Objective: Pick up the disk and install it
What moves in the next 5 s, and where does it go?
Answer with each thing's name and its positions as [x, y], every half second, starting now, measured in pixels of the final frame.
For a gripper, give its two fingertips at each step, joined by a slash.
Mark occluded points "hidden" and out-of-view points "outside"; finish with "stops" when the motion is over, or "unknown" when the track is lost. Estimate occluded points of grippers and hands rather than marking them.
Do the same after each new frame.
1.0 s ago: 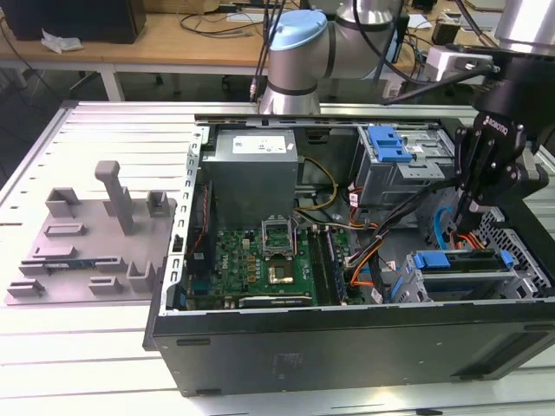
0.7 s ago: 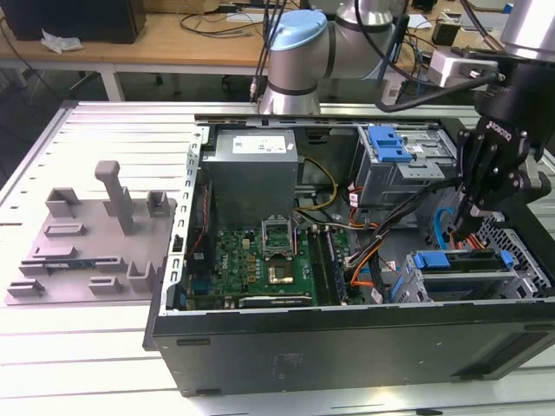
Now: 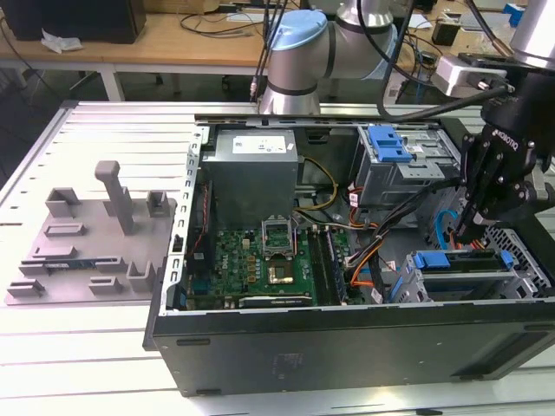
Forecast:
gripper: [471, 225]/[473, 229] [471, 226]/[473, 230] [474, 230]/[476, 234] [475, 233]/[477, 237] stops

